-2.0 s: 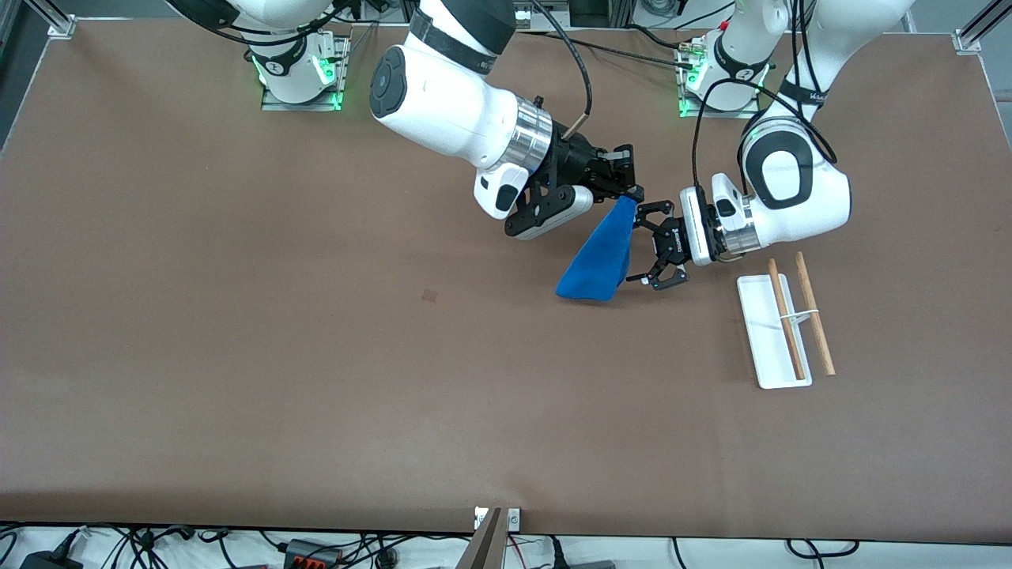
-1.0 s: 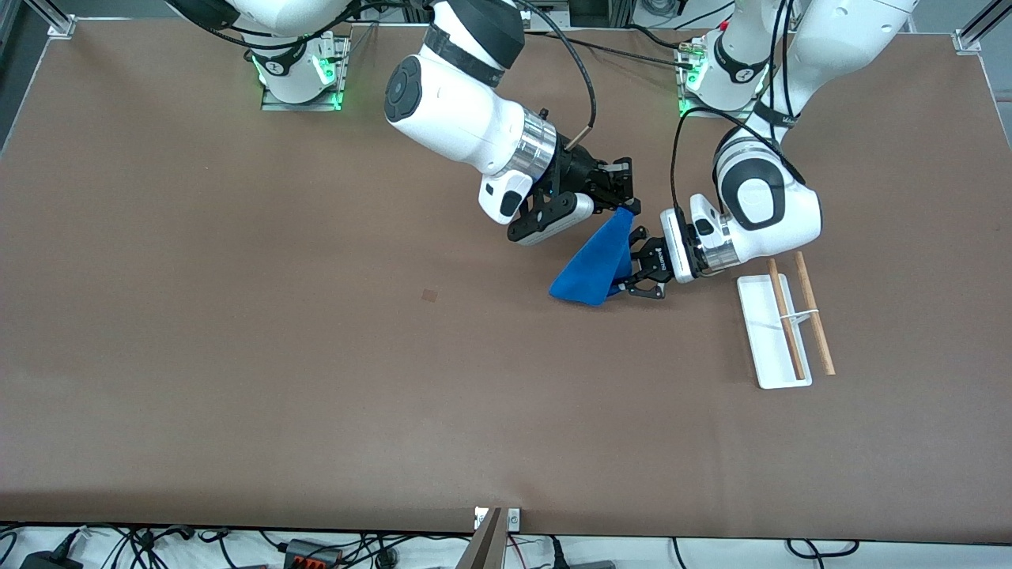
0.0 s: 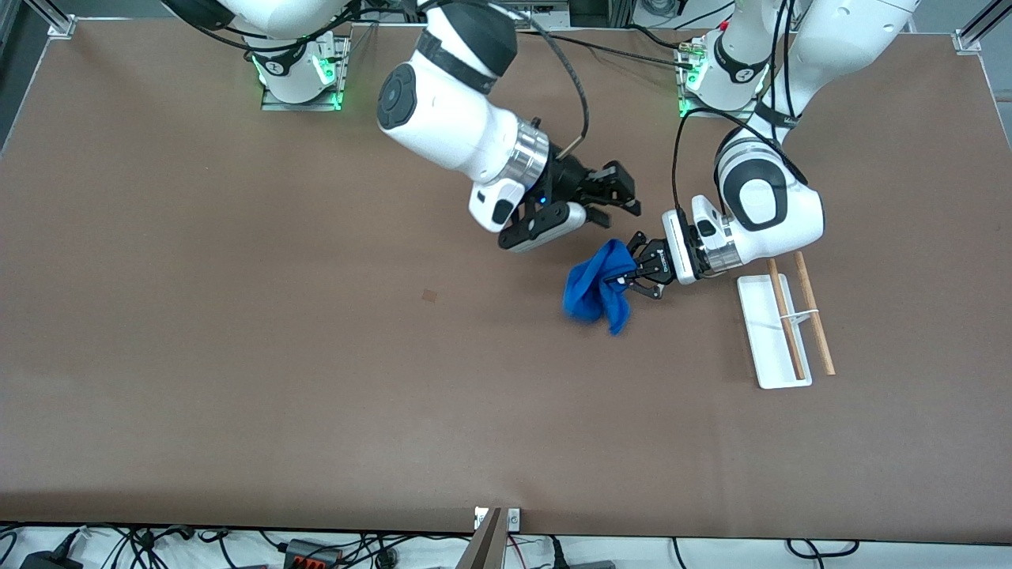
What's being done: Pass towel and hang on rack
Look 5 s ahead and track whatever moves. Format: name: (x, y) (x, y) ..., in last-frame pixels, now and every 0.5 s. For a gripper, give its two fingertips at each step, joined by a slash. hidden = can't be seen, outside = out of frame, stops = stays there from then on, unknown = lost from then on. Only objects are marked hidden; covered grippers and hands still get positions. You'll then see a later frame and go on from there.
blue towel: (599, 286) (610, 289) (661, 283) (715, 269) (757, 272) (780, 282) (791, 292) (803, 302) (810, 308) stops
robot's left gripper: (604, 279)/(604, 281) (626, 281)/(626, 283) (677, 271)/(678, 272) (751, 239)/(752, 240) (790, 236)/(791, 237) (796, 255)/(797, 255) (810, 272)/(811, 273) (845, 289)/(846, 289) (858, 303)/(859, 303) (858, 317)/(859, 318) (851, 319)/(857, 323)
robot's right gripper: (608, 223)/(635, 212) (430, 277)/(481, 270) (287, 323)/(339, 328) (234, 320)/(288, 327) (147, 313)/(203, 319) (55, 269)/(118, 273) (54, 254)/(117, 257) (75, 234)/(135, 237) (70, 224)/(131, 227) (60, 222)/(122, 225) (59, 221)/(122, 223)

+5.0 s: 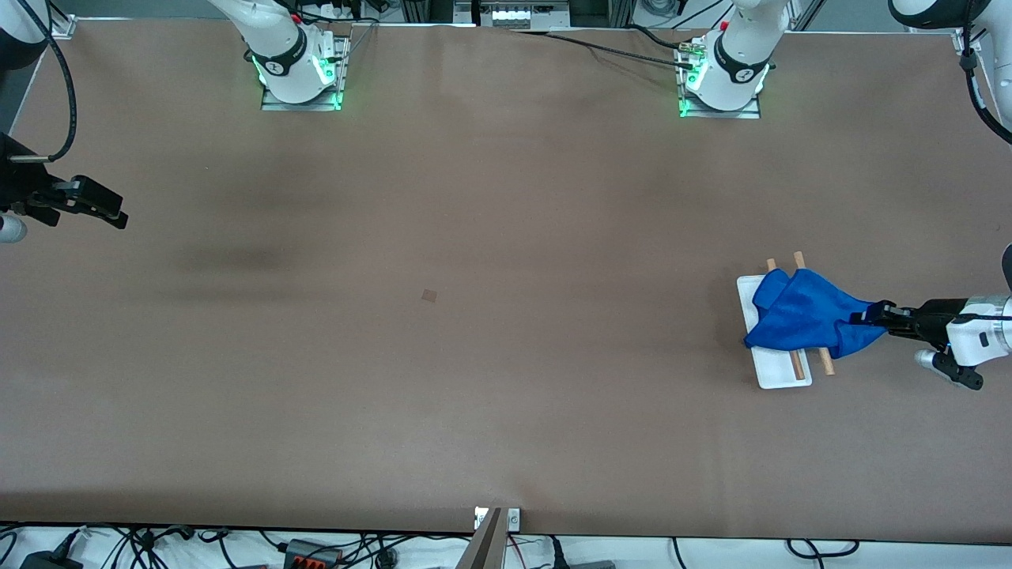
robot's left gripper: (851, 319)/(857, 323) (848, 314)/(870, 327) (856, 314)/(886, 333) (888, 324)/(921, 344) (925, 314)/(965, 340) (964, 288)/(1009, 315) (955, 290)/(1010, 312) (981, 292)/outside (954, 266)/outside (942, 244)/outside (905, 236)/(967, 239)

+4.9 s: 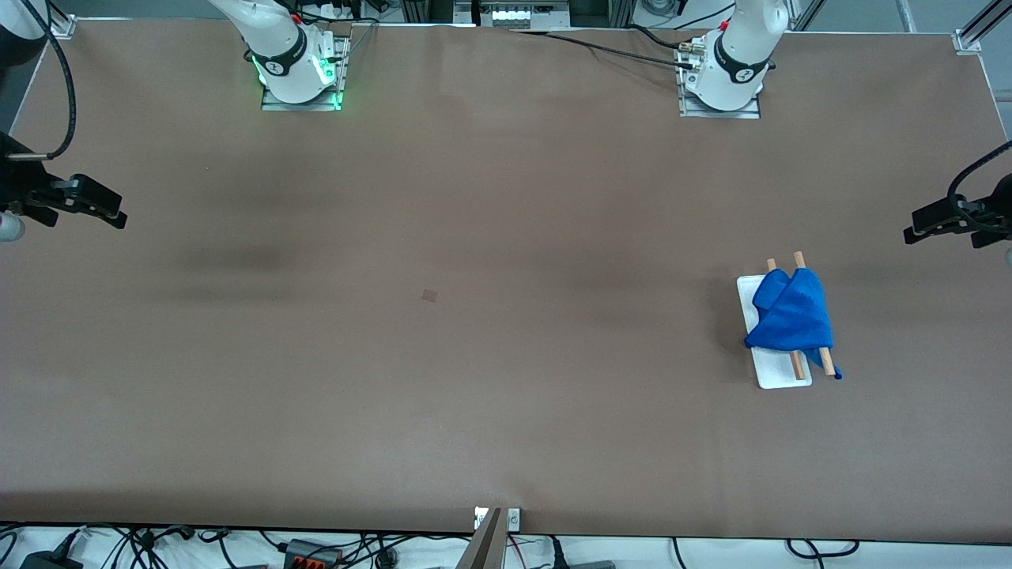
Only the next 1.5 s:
robot's left gripper: (908, 238)/(970, 242) (892, 233)/(951, 228) (885, 230)/(944, 225) (879, 228)/(938, 224)

